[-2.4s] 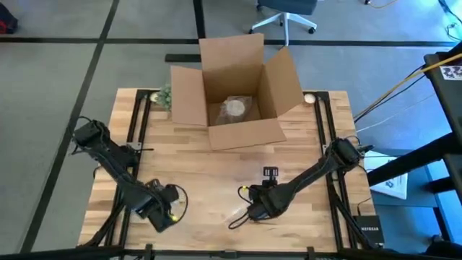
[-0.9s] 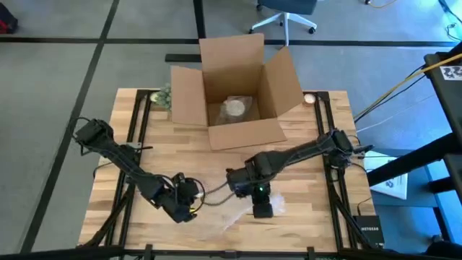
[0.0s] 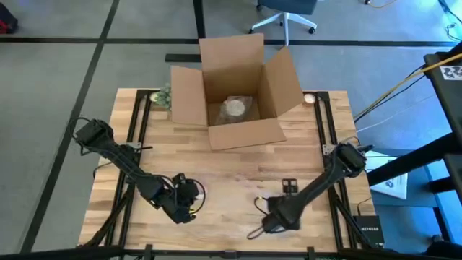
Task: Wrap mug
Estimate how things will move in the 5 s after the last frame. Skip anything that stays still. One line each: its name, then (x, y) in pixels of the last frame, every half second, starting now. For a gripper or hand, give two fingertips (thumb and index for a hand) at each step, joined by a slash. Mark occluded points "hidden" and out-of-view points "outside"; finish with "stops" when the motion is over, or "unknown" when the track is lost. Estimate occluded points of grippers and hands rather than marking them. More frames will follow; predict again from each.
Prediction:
white mug: hidden hidden (190, 196) (190, 196) (190, 196) (190, 196) (190, 196) (190, 196) (190, 196) (202, 198) (218, 199)
clear bubble wrap sheet: (237, 201) (239, 203) (241, 207) stops
left gripper: (194, 200)/(191, 194) (194, 200)/(192, 194) (195, 200)/(192, 195) (195, 201)/(192, 195) (195, 201)/(192, 195) (195, 201)/(192, 195) (195, 201)/(192, 195) (195, 201)/(192, 195) (195, 201)/(192, 195) (204, 201)/(203, 196) (216, 202)/(216, 196)
right gripper: (274, 207)/(274, 203) (278, 203)/(278, 199) (272, 200)/(273, 193) (268, 202)/(269, 192) (267, 204)/(268, 193) (262, 209)/(261, 199) (261, 211)/(260, 201) (277, 199)/(277, 189) (272, 202)/(273, 192) (270, 205)/(271, 195) (269, 206)/(272, 198)

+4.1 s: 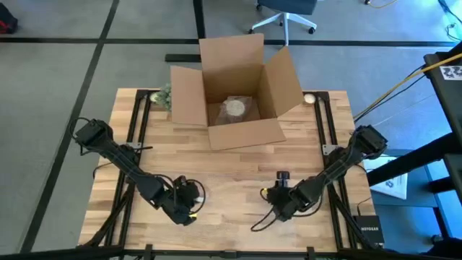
white mug: (190, 196) (206, 198) (221, 200) hidden hidden (231, 203) stops
clear bubble wrap sheet: (244, 209) (244, 209) (244, 209) (244, 209) (244, 209) (244, 209) (244, 209) (244, 209) (241, 208) (238, 208) (231, 206)
left gripper: (195, 201)/(192, 195) (207, 201)/(205, 196) (219, 202)/(219, 196) (223, 204)/(224, 198) (224, 206)/(226, 198) (222, 207)/(223, 194) (210, 207)/(207, 192) (201, 210)/(196, 197) (203, 211)/(198, 199) (206, 212)/(202, 199) (211, 211)/(206, 199)
right gripper: (270, 203)/(271, 193) (270, 205)/(271, 195) (269, 207)/(272, 198) (272, 210)/(275, 202) (273, 211)/(276, 202) (279, 213)/(282, 204) (294, 217)/(296, 209) (294, 216)/(297, 210) (280, 213)/(282, 209) (263, 210)/(263, 208) (240, 204)/(241, 202)

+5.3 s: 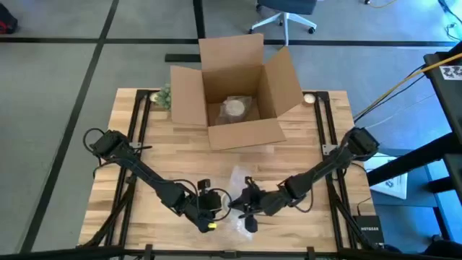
left gripper: (213, 210)/(209, 198) (220, 202)/(217, 189) (225, 202)/(223, 194) (227, 201)/(225, 196) (227, 202)/(225, 197) (227, 202)/(225, 198) (228, 202)/(226, 198) (212, 199)/(207, 190) (213, 203)/(208, 191) (217, 203)/(214, 192) (204, 203)/(199, 191)
right gripper: (228, 207)/(229, 204) (226, 206)/(227, 204) (232, 202)/(233, 197) (256, 204)/(256, 192) (241, 207)/(240, 196) (234, 208)/(233, 198) (234, 206)/(233, 199) (234, 203)/(233, 197) (233, 205)/(232, 198) (223, 200)/(222, 194) (219, 199)/(219, 193)

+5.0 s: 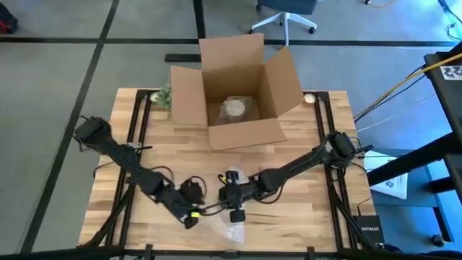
left gripper: (204, 203)/(199, 191) (223, 203)/(219, 192) (226, 201)/(225, 194) stops
right gripper: (219, 199)/(219, 193) (219, 199)/(218, 193) (232, 195)/(231, 185) (237, 192)/(236, 181) (232, 209)/(231, 196) (221, 204)/(219, 193) (222, 206)/(221, 194) (229, 208)/(227, 195) (245, 191)/(244, 180) (230, 189)/(233, 180) (225, 194)/(227, 187)

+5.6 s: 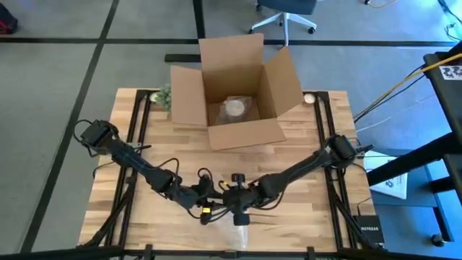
right gripper: (224, 202)/(224, 196) (224, 205)/(223, 198) (225, 204)/(224, 196) (233, 207)/(231, 198) (227, 208)/(224, 199) (226, 207)/(224, 199) (241, 207)/(239, 197) (256, 215)/(255, 206) (253, 231)/(253, 220) (243, 245)/(243, 231) (238, 226)/(238, 216)
human hand on the left: outside outside outside outside outside outside outside outside (123, 21)/(120, 27) (156, 44)/(152, 50) (203, 35)/(200, 41)

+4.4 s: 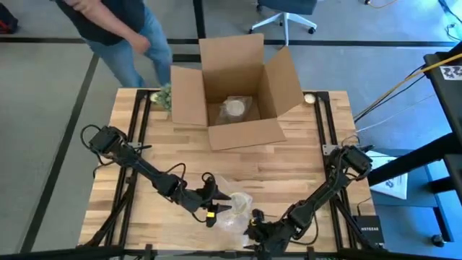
left gripper: (232, 207)/(232, 199) (232, 207)/(232, 199) (232, 207)/(232, 199) (232, 207)/(232, 199) (232, 207)/(232, 199) (232, 207)/(232, 199) (224, 204)/(224, 195) (214, 200)/(215, 190) (205, 203)/(206, 191) (205, 215)/(205, 201) (210, 221)/(209, 208)
right gripper: (244, 247)/(243, 233) (239, 229)/(239, 218) (236, 214)/(236, 206) (235, 208)/(235, 202) (233, 208)/(233, 202) stops
human hand on the left: (149, 45)/(145, 51) (197, 36)/(194, 42) (220, 34)/(217, 41) (232, 40)/(228, 47) (261, 46)/(257, 52) (291, 51)/(287, 58) (328, 46)/(324, 52) (367, 39)/(361, 46) (392, 49)/(385, 54) (396, 64)/(388, 67) outside

